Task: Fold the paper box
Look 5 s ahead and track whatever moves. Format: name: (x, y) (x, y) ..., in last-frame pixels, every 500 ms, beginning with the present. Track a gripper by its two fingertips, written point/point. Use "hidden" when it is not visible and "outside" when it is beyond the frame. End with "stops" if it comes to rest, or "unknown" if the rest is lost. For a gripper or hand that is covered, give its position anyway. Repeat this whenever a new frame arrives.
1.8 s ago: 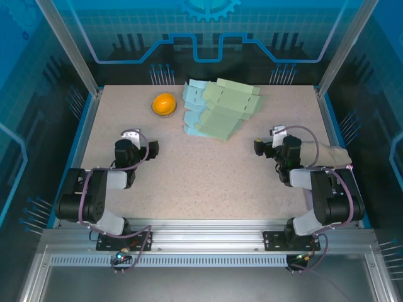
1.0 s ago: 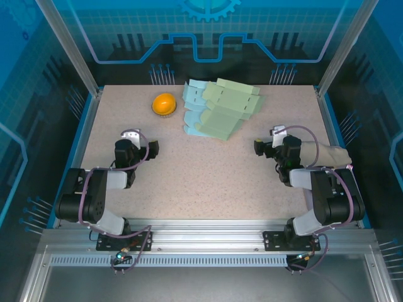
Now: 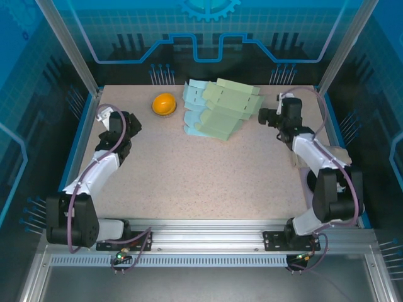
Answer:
green paper box blank: (229, 108) (229, 108) (230, 108) (238, 97) (237, 96) (217, 119) (210, 125) (206, 141) (208, 167) (213, 172) (216, 176)
robot's left gripper: (110, 133)/(130, 120) (139, 139)/(157, 128) (147, 138)/(166, 128) (148, 134)/(166, 125) (154, 129)/(173, 124) (163, 123)/(182, 125) (169, 126)/(175, 128) (171, 146)/(171, 146) (182, 166)/(182, 166) (187, 169)/(188, 170) (188, 169)/(189, 169)
robot's right gripper: (264, 113)/(286, 114) (250, 114)/(265, 118) (252, 109)/(253, 109) (263, 94)/(263, 94) (266, 90)/(266, 90) (253, 112)/(254, 111) (244, 122)/(244, 122) (249, 123)/(263, 113) (233, 137)/(238, 126) (227, 143)/(226, 130) (227, 145)/(225, 138)

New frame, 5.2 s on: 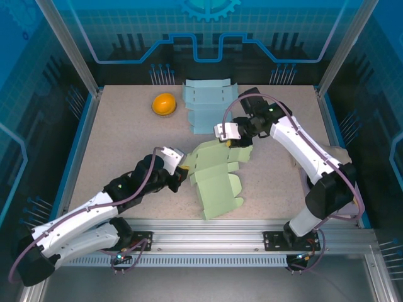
green paper box blank: (215, 176) (219, 176) (219, 170) (218, 169) (216, 172) (217, 176) (216, 179) (215, 181) (213, 182) (214, 174) (217, 163)
robot's left gripper: (188, 168)/(188, 169) (173, 155)/(185, 161) (173, 134)/(188, 144) (183, 135)/(195, 147) (193, 137)/(203, 150) (199, 144)/(207, 159) (200, 148)/(206, 163) (204, 155)/(204, 157) (202, 155)/(202, 155) (179, 141)/(189, 151) (152, 156)/(166, 158)
robot's right gripper: (228, 144)/(227, 138) (230, 141)/(230, 141) (232, 137)/(232, 137) (235, 136)/(235, 136) (234, 139)/(234, 139) (235, 143)/(235, 143) (231, 147)/(231, 147) (230, 149)/(230, 149) (228, 150)/(228, 150) (234, 145)/(234, 145) (243, 138)/(243, 138)

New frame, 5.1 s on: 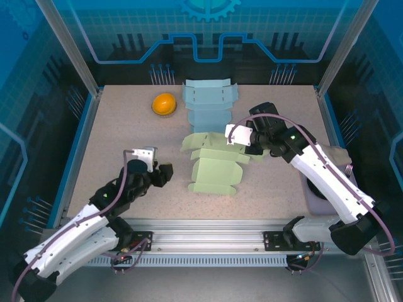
green paper box blank: (218, 160) (213, 161) (209, 162) (206, 162) (205, 162) (202, 162) (199, 167) (205, 170) (213, 176) (216, 175) (215, 159)
robot's left gripper: (157, 162)/(170, 164) (162, 160)/(174, 160) (171, 159)/(182, 160) (174, 159)/(184, 160) (162, 160)/(174, 159) (167, 161)/(179, 161) (169, 160)/(181, 161) (155, 165)/(168, 162) (144, 172)/(156, 167) (155, 174)/(166, 169) (179, 174)/(188, 172)
robot's right gripper: (243, 137)/(243, 137) (240, 139)/(240, 139) (237, 141)/(237, 141) (235, 142)/(235, 142) (235, 142)/(235, 142) (233, 145)/(233, 145) (227, 150)/(227, 150) (224, 147)/(224, 147) (222, 148)/(222, 148) (223, 149)/(223, 149) (229, 133)/(229, 133)

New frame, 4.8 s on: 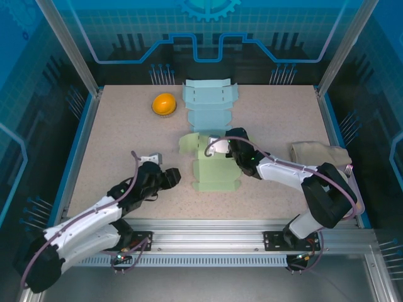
green paper box blank: (215, 159) (215, 158) (215, 158) (215, 161) (217, 164) (218, 165) stops
robot's left gripper: (166, 175)/(178, 172) (196, 163)/(205, 161) (193, 166)/(201, 164) (192, 171)/(200, 168) (185, 161)/(194, 158) (154, 154)/(164, 151) (165, 151)/(175, 151) (176, 155)/(185, 156) (186, 156)/(195, 158) (191, 157)/(200, 159) (195, 155)/(204, 157)

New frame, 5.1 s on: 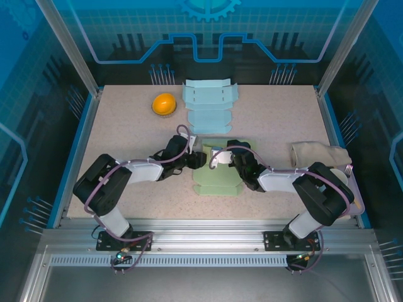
green paper box blank: (220, 165) (220, 165) (219, 164) (218, 164) (214, 163) (211, 161) (207, 159) (207, 163) stops
robot's left gripper: (195, 154)/(205, 157) (197, 154)/(207, 157) (199, 151)/(209, 154) (196, 147)/(204, 150) (195, 145)/(198, 146) (195, 145)/(196, 146) (189, 144)/(190, 144) (191, 147)/(192, 147) (192, 147)/(193, 148) (187, 153)/(194, 155) (187, 151)/(192, 153)
robot's right gripper: (230, 142)/(230, 142) (230, 142)/(230, 142) (230, 142)/(230, 142) (228, 143)/(228, 143) (226, 142)/(226, 142) (224, 143)/(224, 142) (226, 143)/(230, 133) (219, 139)/(225, 132) (219, 148)/(226, 141) stops

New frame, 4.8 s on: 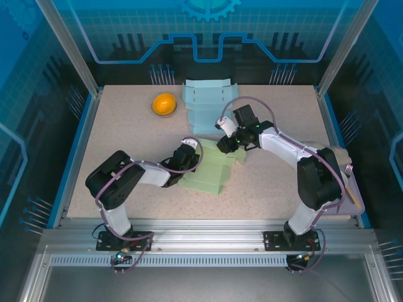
robot's left gripper: (187, 152)/(195, 155) (190, 150)/(190, 150) (186, 153)/(187, 153) (187, 157)/(188, 157) (188, 158)/(189, 158) (188, 159)/(189, 159) (190, 159)/(190, 159) (190, 159)/(191, 159) (191, 158)/(192, 158) stops
robot's right gripper: (219, 146)/(224, 142) (219, 147)/(223, 142) (225, 132)/(233, 129) (217, 135)/(227, 135) (217, 143)/(227, 144) (216, 143)/(221, 145) (218, 144)/(226, 146) (230, 146)/(234, 147) (239, 149)/(242, 149) (242, 156)/(244, 156) (239, 155)/(240, 155)

